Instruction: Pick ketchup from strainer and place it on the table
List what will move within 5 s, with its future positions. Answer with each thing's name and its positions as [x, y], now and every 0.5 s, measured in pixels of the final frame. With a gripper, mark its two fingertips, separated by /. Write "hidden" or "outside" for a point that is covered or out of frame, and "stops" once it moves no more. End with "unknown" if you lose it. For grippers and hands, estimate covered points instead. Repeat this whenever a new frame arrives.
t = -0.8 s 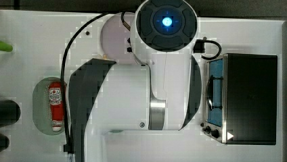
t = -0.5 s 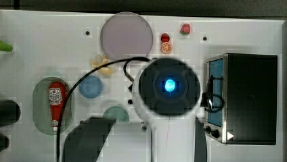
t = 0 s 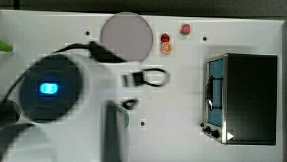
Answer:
red ketchup bottle: hidden hidden [57, 105] [57, 105] [57, 105] [56, 103] [57, 105] [52, 98] [79, 73] [111, 81] [143, 89]
gripper: [124, 97]/[97, 80] [64, 101]/[37, 97] [44, 100]/[18, 99] [58, 104]/[36, 104] [65, 110]/[45, 108] [65, 104]/[52, 103] [66, 107]/[52, 107] [57, 101]/[40, 98] [86, 77]/[69, 72] [155, 79]/[142, 70] [168, 96]/[157, 87]

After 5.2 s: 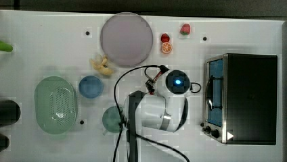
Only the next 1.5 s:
red ketchup bottle: [156, 92] [150, 92] stops
gripper: [163, 98]/[152, 89] [157, 102]/[141, 93] [161, 87]/[142, 76] [171, 83]/[148, 61]

